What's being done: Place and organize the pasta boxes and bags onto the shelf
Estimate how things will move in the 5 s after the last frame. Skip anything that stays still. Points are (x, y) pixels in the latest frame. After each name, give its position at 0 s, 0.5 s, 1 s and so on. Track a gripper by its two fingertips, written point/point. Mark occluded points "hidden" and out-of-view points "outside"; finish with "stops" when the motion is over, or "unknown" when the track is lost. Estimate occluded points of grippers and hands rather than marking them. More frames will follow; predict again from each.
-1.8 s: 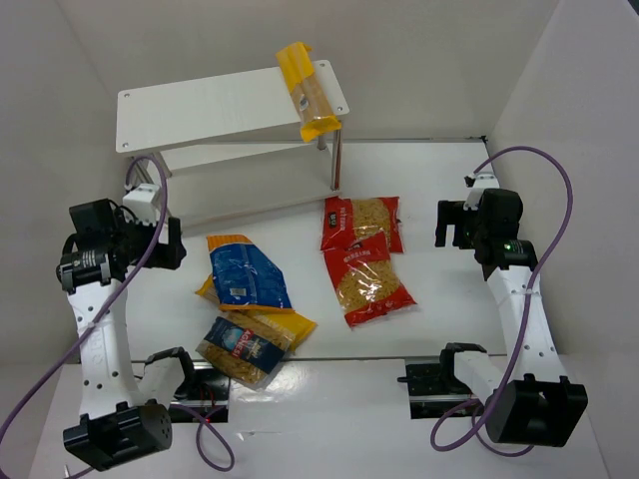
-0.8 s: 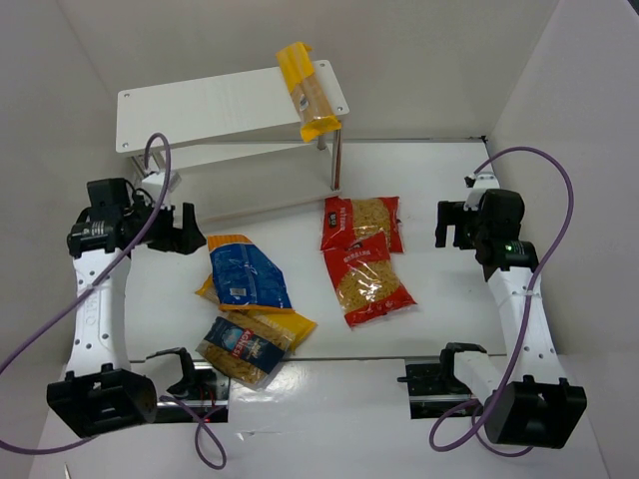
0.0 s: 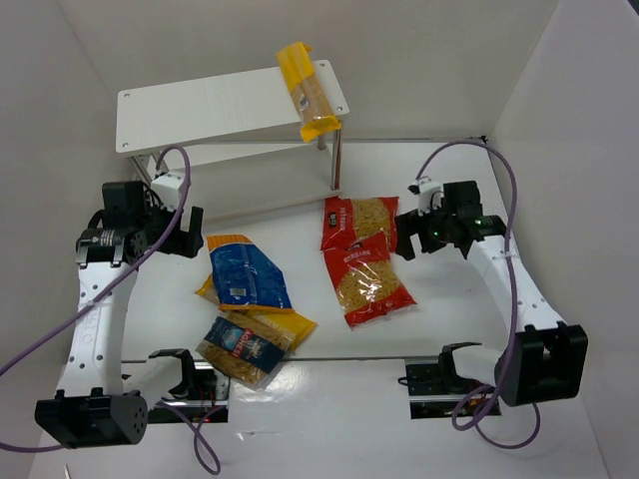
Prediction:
yellow spaghetti bag: (256, 310) (256, 310) (256, 310) (256, 310) (256, 310) (254, 309) (262, 293) (293, 262) (314, 260) (324, 265) (324, 265)
blue and orange pasta bag: (247, 274) (247, 274) (247, 274) (247, 274) (247, 274) (246, 273) (248, 259) (258, 232) (262, 225) stops
robot's left gripper: (167, 233)/(202, 242) (145, 231)/(184, 234) (133, 238)/(173, 238) (128, 239)/(170, 238) (128, 242)/(169, 241) (128, 243)/(169, 242) (128, 242)/(169, 242) (135, 241)/(176, 247) (139, 244)/(178, 255) stops
robot's right gripper: (396, 250)/(424, 237) (341, 271)/(360, 245) (303, 324)/(312, 294) (289, 344)/(295, 313) (289, 354)/(295, 324) (289, 343)/(295, 318) (297, 313)/(298, 308) (323, 256)/(326, 250) (358, 281)/(371, 261) (337, 284)/(354, 254) (336, 286)/(352, 256)

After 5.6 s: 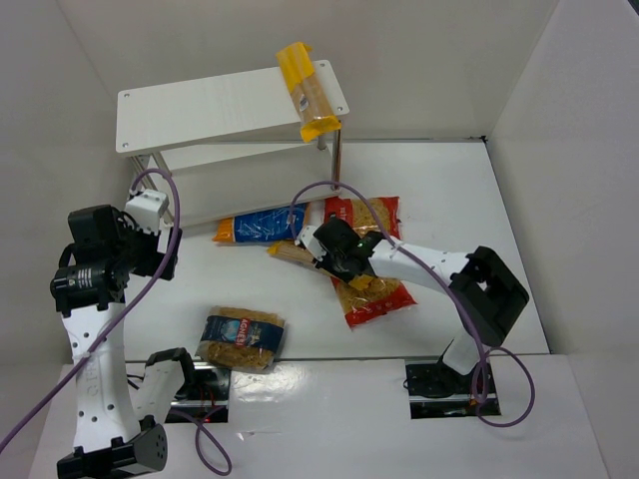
yellow spaghetti bag: (321, 264) (298, 266) (284, 256) (270, 245) (262, 239) (249, 238) (237, 239) (230, 239) (228, 234) (226, 232) (214, 271)
robot's left gripper: (136, 247)/(176, 258) (172, 251)/(199, 271) (186, 253)/(202, 284) (197, 251)/(210, 283) (192, 234)/(209, 267) (189, 226)/(208, 259) (191, 226)/(208, 259) (198, 238)/(204, 251) (195, 239)/(203, 252) (194, 243)/(204, 254) (200, 237)/(200, 237)
robot's right gripper: (340, 274)/(344, 267) (317, 271)/(321, 260) (310, 265)/(312, 256) (296, 248)/(297, 240) (285, 240)/(285, 231) (275, 239)/(274, 231) (261, 244)/(260, 236) (255, 243)/(254, 235) (252, 241)/(251, 232) (247, 248)/(247, 222) (261, 210)/(273, 186)

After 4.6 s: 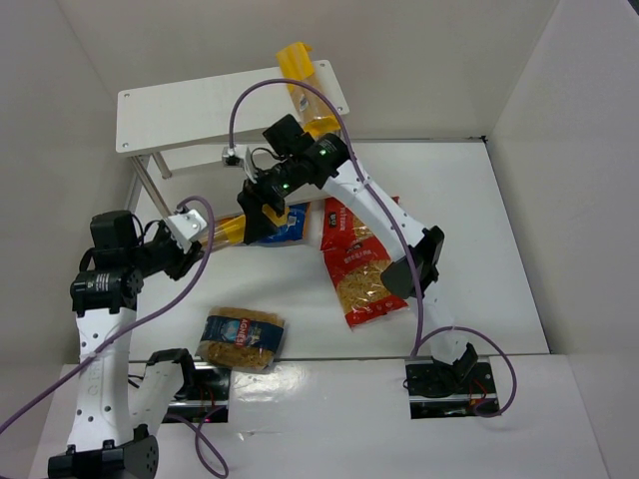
yellow spaghetti bag: (226, 232) (211, 283) (209, 282) (209, 282) (209, 282) (209, 282) (209, 282) (209, 282) (209, 282) (211, 260) (211, 236)
robot's left gripper: (195, 241)/(205, 252) (200, 234)/(200, 234) (178, 232)/(202, 256) (171, 261)/(195, 285) (168, 269)/(194, 289) (197, 270)/(219, 291) (197, 272)/(218, 289) (198, 276)/(219, 293) (205, 281)/(209, 286) (205, 258)/(213, 265) (205, 237)/(213, 245)
robot's right gripper: (244, 243)/(248, 217) (264, 209)/(277, 185) (316, 258)/(329, 231) (363, 250)/(383, 227) (364, 249)/(384, 227) (364, 248)/(384, 226) (366, 248)/(387, 226) (366, 248)/(386, 226) (366, 248)/(386, 227) (369, 246)/(390, 225) (373, 248)/(395, 228)

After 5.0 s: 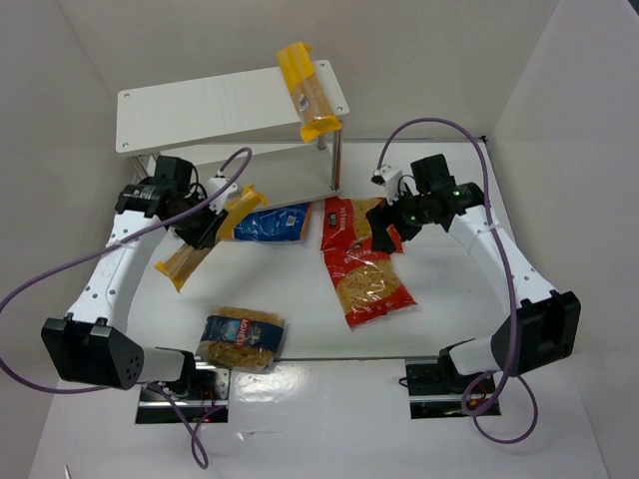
yellow spaghetti bag: (211, 237) (207, 205) (203, 179) (183, 146) (165, 120) (161, 108) (159, 106) (157, 104) (156, 104) (154, 108) (150, 111)
robot's left gripper: (205, 237)/(213, 245) (199, 201)/(208, 210) (197, 186)/(206, 194) (178, 148)/(189, 155) (152, 119)/(165, 124) (146, 114)/(160, 118) (135, 105)/(149, 109) (142, 99)/(155, 102) (143, 97)/(156, 100) (144, 104)/(157, 108) (125, 98)/(167, 108)
robot's right gripper: (373, 247)/(395, 227) (375, 249)/(397, 229) (377, 256)/(399, 236) (384, 254)/(408, 236) (391, 252)/(416, 235) (400, 249)/(426, 233) stops

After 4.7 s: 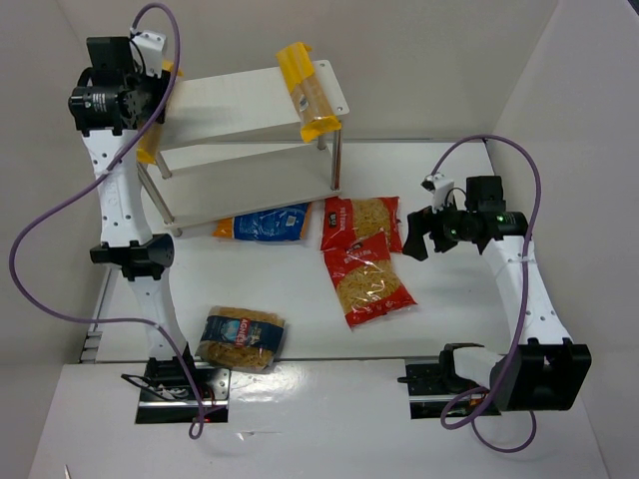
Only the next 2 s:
robot's left gripper: (140, 105)/(162, 111) (119, 94)/(163, 105) (97, 124)/(149, 141) (148, 246)/(186, 260) (161, 245)/(196, 255)

